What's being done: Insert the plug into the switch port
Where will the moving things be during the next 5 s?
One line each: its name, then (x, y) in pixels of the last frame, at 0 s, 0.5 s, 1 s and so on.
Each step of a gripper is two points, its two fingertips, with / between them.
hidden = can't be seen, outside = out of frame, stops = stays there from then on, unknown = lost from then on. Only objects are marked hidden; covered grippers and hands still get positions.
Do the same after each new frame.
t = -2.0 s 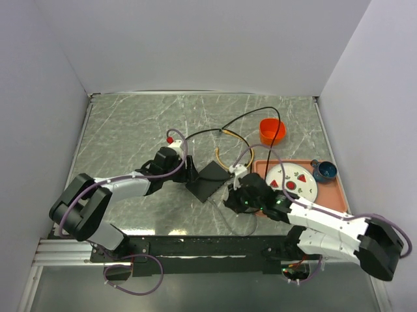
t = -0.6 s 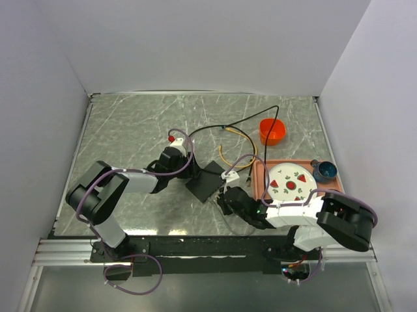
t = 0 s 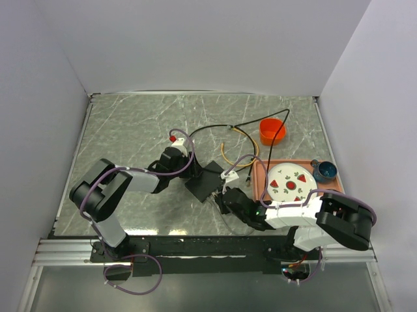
black network switch: (207, 181) (207, 181) (207, 180) (207, 179) (207, 179) (207, 179) (208, 179) (209, 177) (209, 174) stops
looped black cable: (223, 150) (224, 150) (224, 150) (224, 150) (224, 150) (224, 150) (225, 150) (225, 148) (227, 145) stops
grey cable: (238, 215) (238, 214) (237, 213) (237, 213) (237, 213) (237, 213) (237, 213) (237, 211) (237, 208) stops
robot's left gripper: (193, 169)/(203, 169) (195, 169)/(204, 170) (197, 170)/(205, 170) (197, 170)/(205, 170) (198, 170)/(206, 170) (201, 170)/(206, 170) (202, 170)/(207, 172) (204, 169)/(209, 171) (204, 164)/(209, 166) (206, 162)/(210, 163) (205, 160)/(210, 162)
robot's right gripper: (217, 199)/(217, 199) (216, 199)/(216, 199) (215, 198)/(215, 198) (214, 198)/(214, 198) (215, 197)/(215, 197) (215, 196)/(215, 196) (216, 195)/(216, 195) (216, 193)/(216, 193) (215, 189)/(215, 189) (215, 186)/(215, 186) (214, 185)/(215, 185)

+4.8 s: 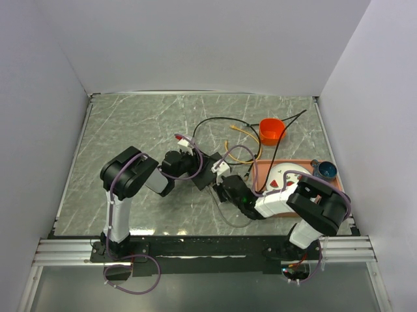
robot's left gripper: (207, 160)/(211, 162) (198, 166)/(207, 167) (189, 168)/(200, 167) (213, 153)/(223, 158) (223, 160)/(232, 166) (225, 157)/(238, 165) (239, 171)/(246, 176) (244, 175)/(250, 179) (243, 173)/(243, 173) (221, 170)/(221, 170) (216, 177)/(216, 177)
robot's right gripper: (215, 185)/(215, 185) (210, 186)/(215, 183) (218, 169)/(235, 164) (246, 153)/(262, 154) (257, 156)/(274, 159) (255, 159)/(272, 161) (259, 159)/(275, 162) (260, 159)/(277, 162) (261, 160)/(278, 162) (243, 163)/(258, 156) (228, 169)/(233, 158)

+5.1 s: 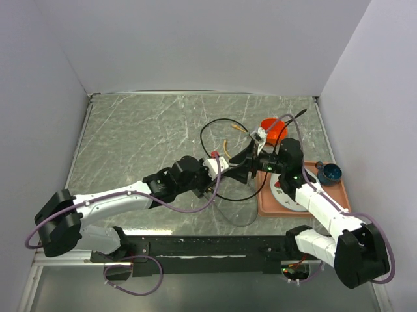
looped black cable: (229, 147) (229, 148) (231, 154) stops
robot's left gripper: (216, 174)/(216, 175) (217, 173)/(217, 173) (217, 172)/(217, 172) (196, 149)/(209, 158) (212, 152)/(219, 155) (220, 156)/(224, 158) (224, 162)/(227, 163) (229, 160)/(230, 160) (229, 162)/(229, 162) (229, 162)/(229, 163) (206, 148)/(221, 150)
robot's right gripper: (224, 173)/(228, 161) (217, 181)/(221, 169) (215, 177)/(216, 177) (217, 174)/(217, 174) (220, 171)/(220, 171) (224, 167)/(224, 167) (226, 168)/(227, 167) (226, 169)/(227, 167) (226, 168)/(227, 167) (226, 169)/(226, 169) (226, 173)/(226, 173)

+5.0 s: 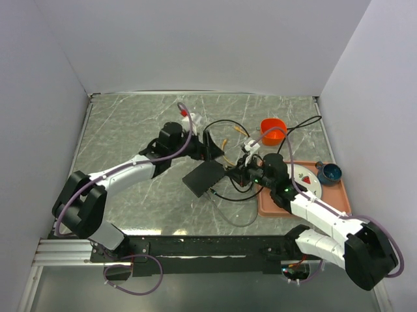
robot's left gripper: (209, 149)/(223, 152) (187, 158)/(204, 158) (190, 160)/(207, 160) (193, 162)/(210, 163) (194, 163)/(210, 164) (195, 164)/(212, 165) (198, 165)/(211, 167) (198, 165)/(210, 167) (199, 166)/(211, 167) (200, 166)/(211, 167) (202, 166)/(212, 167)
robot's right gripper: (226, 172)/(226, 172) (223, 190)/(223, 190) (220, 191)/(220, 190) (218, 190)/(219, 190) (218, 189)/(218, 189) (216, 189)/(217, 188) (216, 188)/(217, 188) (216, 188)/(216, 188) (215, 188)/(215, 188) (215, 187)/(216, 186) (218, 186)/(218, 186)

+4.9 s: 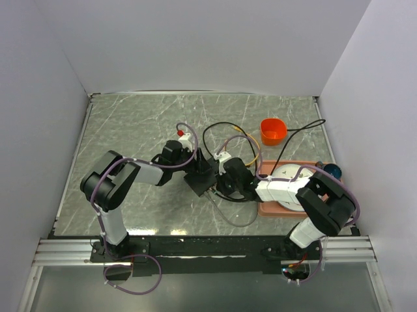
black network switch: (205, 176) (205, 175) (205, 172) (205, 170) (205, 168) (206, 167) (205, 167) (204, 169) (200, 174) stops
long black cable: (281, 153) (281, 153) (281, 149) (281, 147) (283, 147) (284, 148) (288, 155) (292, 164) stops
looped black cable: (231, 161) (231, 160) (231, 157) (230, 154) (230, 153) (231, 152) (230, 154) (229, 157) stops
robot's left gripper: (202, 166)/(212, 168) (202, 166)/(212, 166) (201, 163)/(210, 163) (200, 162)/(211, 163) (204, 162)/(214, 163) (209, 158)/(220, 160) (221, 154)/(230, 156) (223, 157)/(232, 159) (215, 160)/(226, 161) (208, 152)/(224, 154) (201, 149)/(217, 149)
robot's right gripper: (218, 187)/(219, 186) (217, 185)/(217, 184) (216, 181)/(217, 180) (216, 179)/(217, 178) (217, 180)/(219, 179) (219, 179)/(220, 178) (217, 181)/(218, 181) (212, 179)/(213, 178) (208, 180)/(217, 173) (208, 168)/(221, 158) (218, 151)/(232, 146)

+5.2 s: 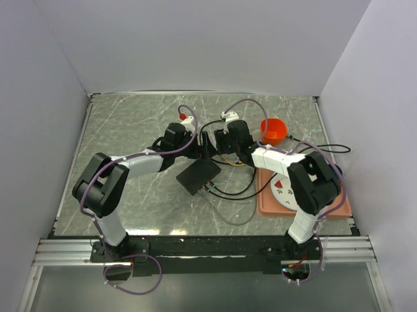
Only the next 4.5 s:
yellow cable: (238, 149) (238, 149) (238, 148) (241, 144) (240, 162) (240, 162) (240, 162) (242, 166) stops
robot's left gripper: (202, 151)/(217, 152) (190, 153)/(206, 153) (177, 145)/(194, 144) (177, 144)/(192, 145) (194, 143)/(202, 148) (208, 149)/(213, 151) (215, 151)/(216, 151) (222, 154)/(222, 154) (215, 149)/(222, 154) (208, 149)/(215, 158)
robot's right gripper: (217, 147)/(229, 143) (214, 147)/(222, 145) (219, 152)/(219, 152) (222, 148)/(222, 148) (220, 170)/(220, 170) (219, 170)/(219, 170) (219, 171)/(219, 171) (212, 173)/(220, 161) (214, 165)/(214, 165) (214, 175)/(215, 174)

